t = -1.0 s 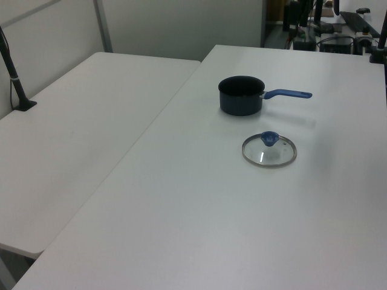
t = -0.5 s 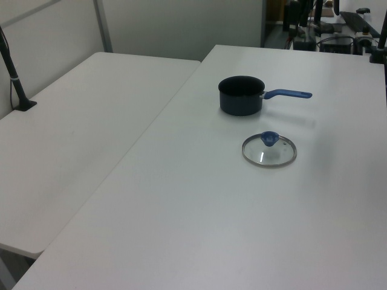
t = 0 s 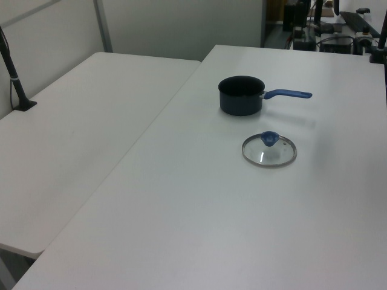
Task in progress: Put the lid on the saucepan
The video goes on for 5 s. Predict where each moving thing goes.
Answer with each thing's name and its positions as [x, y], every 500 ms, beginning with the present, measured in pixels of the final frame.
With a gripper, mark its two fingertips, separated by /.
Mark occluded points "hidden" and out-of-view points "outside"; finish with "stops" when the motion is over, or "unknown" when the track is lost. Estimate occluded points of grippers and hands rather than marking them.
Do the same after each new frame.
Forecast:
glass lid with blue knob: [269, 149] [269, 149] [269, 149] [269, 149] [269, 148] [271, 138] [270, 102] [254, 72] [245, 76] [243, 84] [242, 85]
gripper: [303, 28]/[299, 38] [303, 63]/[304, 75] [285, 116]/[283, 131] [274, 131]/[270, 145] [269, 136]/[264, 146] [270, 130]/[265, 140] [276, 70]/[271, 78] [258, 43]/[250, 48] [249, 72]/[240, 78] [247, 75]/[238, 80] [247, 75]/[234, 84]

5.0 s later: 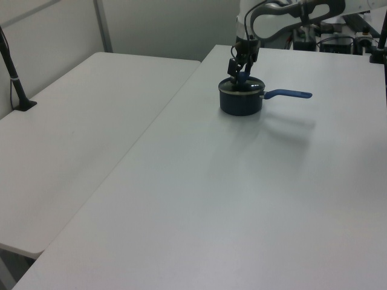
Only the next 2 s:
gripper: [247, 75]/[234, 83] [246, 64]/[231, 73] [281, 28]/[263, 37] [301, 19]/[285, 28] [300, 19]/[289, 29]

